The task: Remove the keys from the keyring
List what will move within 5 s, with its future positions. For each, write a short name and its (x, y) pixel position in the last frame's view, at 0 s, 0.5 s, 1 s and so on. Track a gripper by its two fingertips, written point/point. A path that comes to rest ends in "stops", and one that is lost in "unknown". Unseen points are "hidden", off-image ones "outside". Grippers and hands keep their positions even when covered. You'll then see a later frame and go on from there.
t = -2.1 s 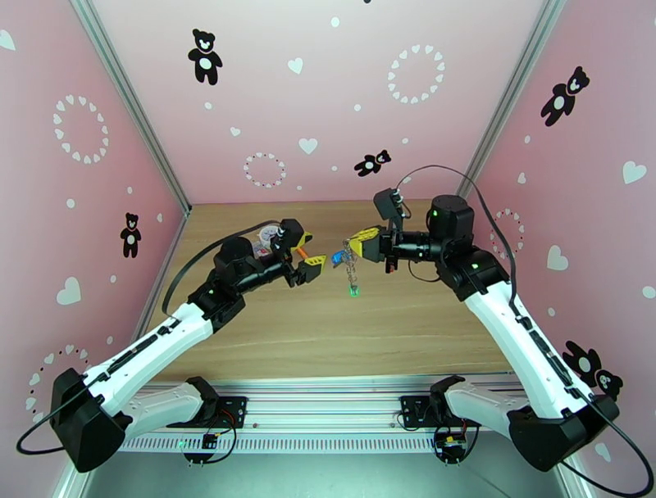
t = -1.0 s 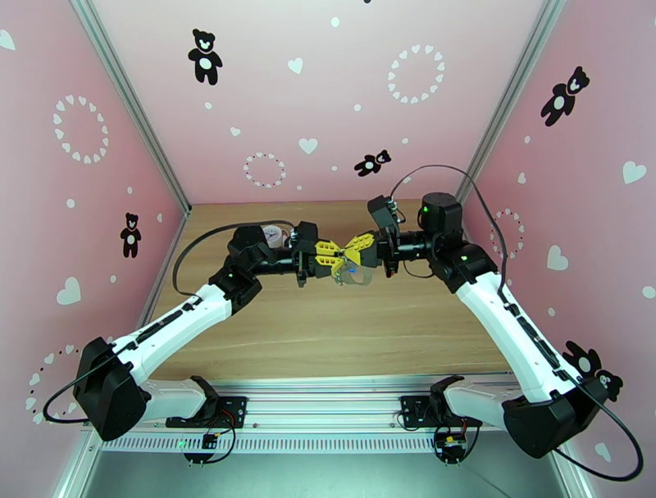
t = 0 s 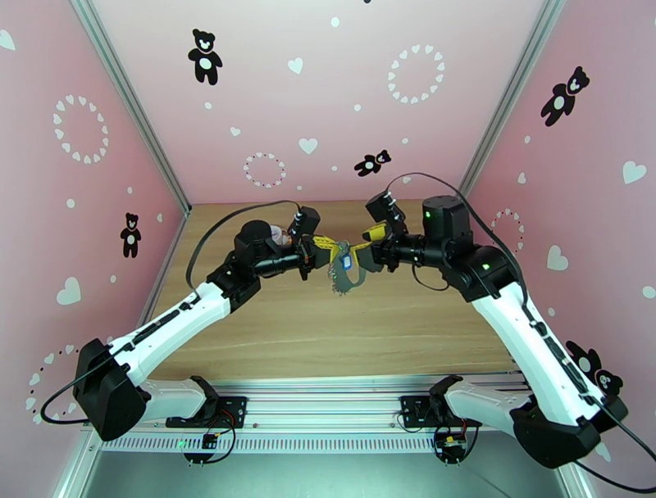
metal keyring plate with small rings: (346, 270) (346, 269) (346, 268) (345, 270) (341, 274) (341, 280) (347, 289) (347, 290) (345, 289) (341, 283) (341, 282)
key with blue tag: (346, 259) (347, 259) (342, 261) (340, 264) (346, 266) (346, 276) (349, 277) (347, 276) (345, 274) stops
key with green tag: (336, 288) (333, 300) (334, 302) (335, 303) (332, 308) (326, 302) (322, 302) (319, 307) (316, 314) (328, 303) (335, 303)
left gripper: (339, 245)/(339, 248) (339, 245)/(339, 248) (340, 246)/(340, 249) (339, 250)/(339, 254) (335, 258)/(335, 262) (334, 268)/(334, 272) (332, 265)/(335, 278) stops
right gripper: (363, 235)/(350, 249) (351, 246)/(345, 254) (345, 251)/(343, 255) (345, 251)/(345, 254) (351, 253)/(351, 256) (348, 263)/(349, 266) (347, 264)/(348, 267) (346, 263)/(347, 266) (344, 262)/(345, 265) stops

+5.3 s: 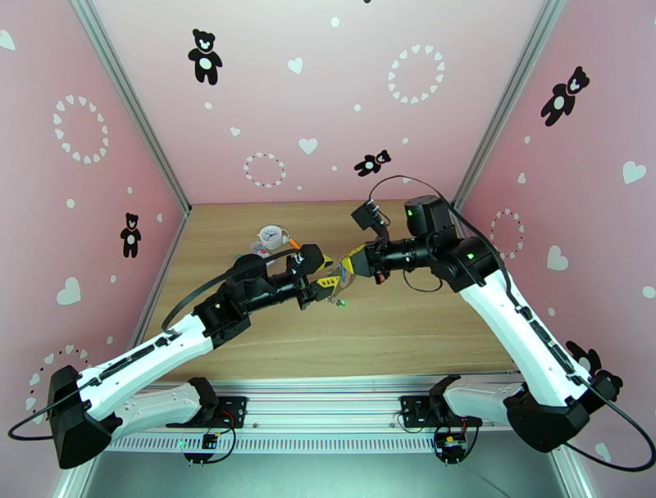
key with blue tag: (342, 273) (345, 274) (346, 274) (346, 272) (347, 272) (349, 270) (341, 265) (349, 263) (354, 263) (355, 265) (351, 272)
key with green tag: (339, 302) (335, 310) (331, 312) (333, 312) (332, 305) (338, 288) (340, 301) (340, 298) (343, 287) (343, 286) (342, 302)
left gripper: (334, 261)/(340, 277) (336, 260)/(341, 276) (338, 259)/(343, 275) (339, 260)/(344, 273) (339, 258)/(342, 267) (343, 257)/(343, 261) (345, 255)/(345, 258) (349, 251)/(349, 254) (352, 248)/(352, 251) (348, 250)/(348, 254) (338, 257)/(339, 264)
right gripper: (340, 259)/(341, 262) (341, 259)/(342, 262) (341, 259)/(342, 262) (343, 258)/(344, 261) (343, 258)/(344, 261) (345, 256)/(346, 260) (367, 251)/(363, 262) (364, 248)/(361, 264) (357, 247)/(356, 256) (352, 251)/(352, 254) (348, 259)/(349, 262)

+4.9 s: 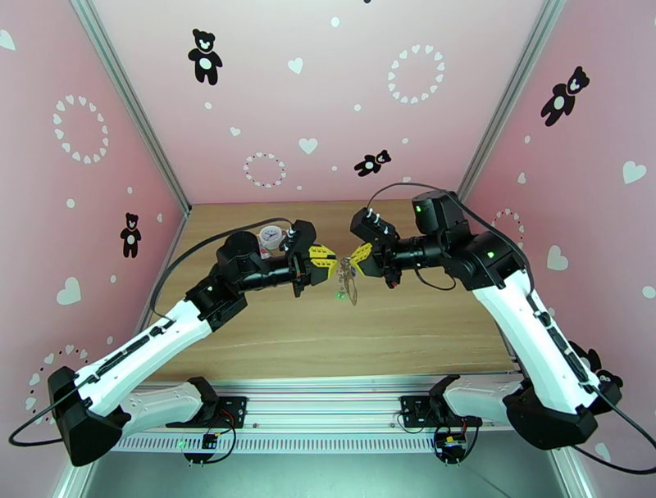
key with green tag: (341, 295) (343, 313) (342, 308) (343, 299) (336, 296) (338, 297) (342, 297) (347, 296) (348, 293) (348, 289) (343, 290)
left gripper: (337, 256)/(337, 261) (341, 260)/(343, 269) (346, 263)/(346, 266) (346, 262)/(346, 265) (350, 251)/(349, 254) stops
right gripper: (348, 258)/(350, 261) (347, 261)/(348, 264) (347, 264)/(348, 267) (355, 256)/(350, 270) (362, 255)/(356, 266) (360, 245)/(355, 255) (359, 248)/(355, 261) (359, 251)/(355, 266) (358, 254)/(354, 271) stops

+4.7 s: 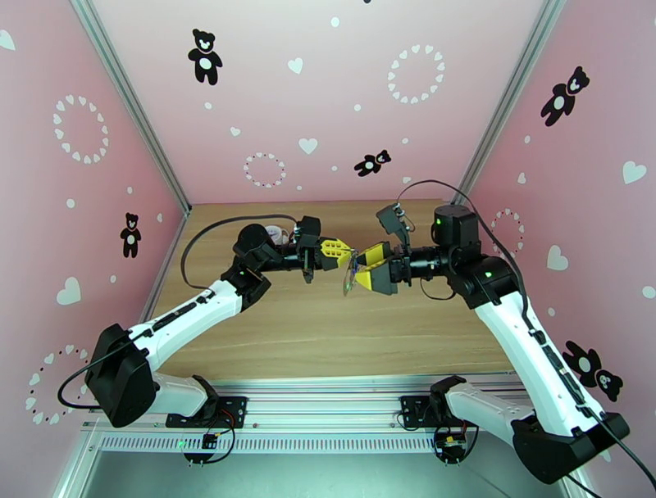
metal keyring plate with small rings: (351, 274) (350, 276) (350, 277) (348, 275) (342, 277) (337, 282) (342, 277) stops
key with green tag: (348, 287) (340, 292) (335, 295) (344, 293) (338, 294) (318, 302) (326, 299) (349, 299) (350, 291) (346, 291) (344, 293)
right gripper: (356, 258)/(354, 277) (356, 255)/(352, 272) (356, 252)/(348, 270) (355, 253)/(352, 269) (354, 252)/(350, 267) (351, 248)/(342, 265) (349, 249)/(344, 264) (348, 252)/(346, 264) (348, 254)/(347, 263) stops

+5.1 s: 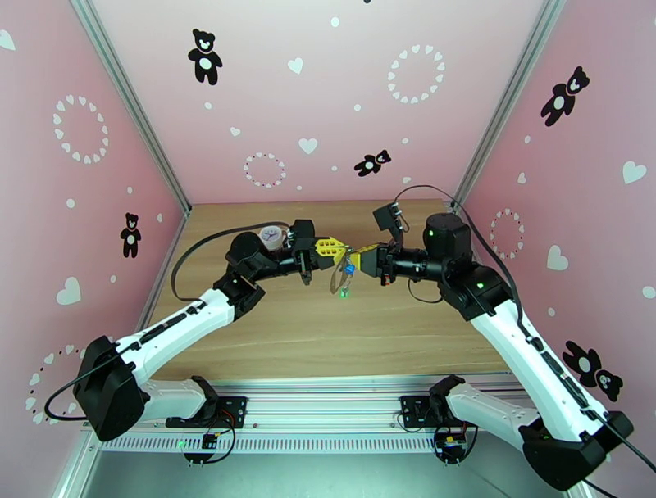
metal keyring plate with small rings: (341, 272) (346, 271) (351, 270) (349, 275) (347, 280) (345, 286) (348, 285) stops
key with blue tag: (350, 267) (355, 262) (361, 256) (356, 261) (351, 266) (346, 272) stops
key with green tag: (343, 293) (348, 291) (354, 289) (347, 296) (340, 303) (333, 309) stops
left gripper: (347, 246)/(346, 249) (353, 244)/(352, 247) (358, 243)/(357, 246) (354, 247)/(353, 253) (350, 250)/(349, 260) (346, 254)/(345, 266) (348, 258)/(347, 263) (340, 257)/(340, 266) (342, 258)/(341, 271) (345, 261)/(344, 271) (347, 264)/(346, 269)
right gripper: (348, 253)/(348, 257) (354, 248)/(355, 252) (360, 244)/(361, 247) (355, 249)/(356, 252) (351, 255)/(352, 258) (346, 260)/(347, 263) stops

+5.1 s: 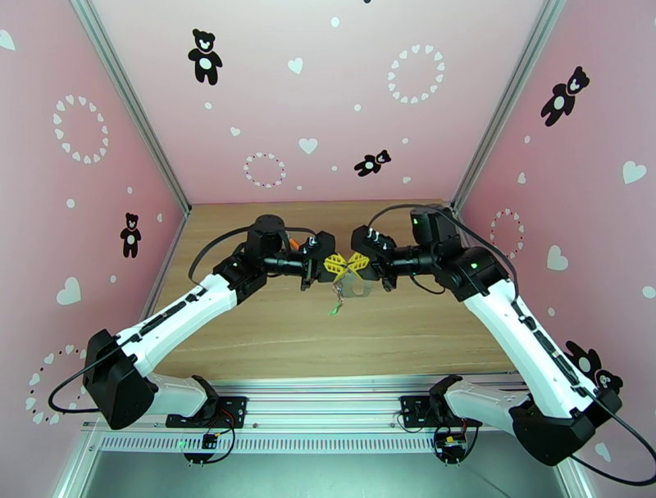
metal keyring plate with small rings: (353, 283) (353, 281) (355, 279) (357, 278) (355, 285) (353, 288) (353, 280) (355, 273) (355, 274) (362, 272) (366, 272)
key with green tag: (335, 309) (337, 307) (344, 305) (350, 303) (346, 316) (340, 309) (339, 297) (347, 294) (355, 296) (353, 298) (366, 301)
left gripper: (347, 264)/(346, 268) (347, 264)/(346, 268) (350, 259)/(349, 262) (352, 253)/(351, 256) (346, 256)/(346, 267) (345, 259)/(346, 272) (347, 260)/(347, 268) (348, 261)/(347, 265) (348, 257)/(347, 260) (352, 251)/(351, 254) (353, 248)/(352, 251)
right gripper: (346, 263)/(347, 266) (350, 264)/(351, 267) (352, 259)/(353, 262) (355, 254)/(356, 257) (351, 259)/(352, 262) (348, 263)/(349, 266) (349, 262)/(350, 265) (352, 260)/(353, 263) (357, 260)/(358, 263) (356, 256)/(357, 259) (355, 252)/(356, 255)

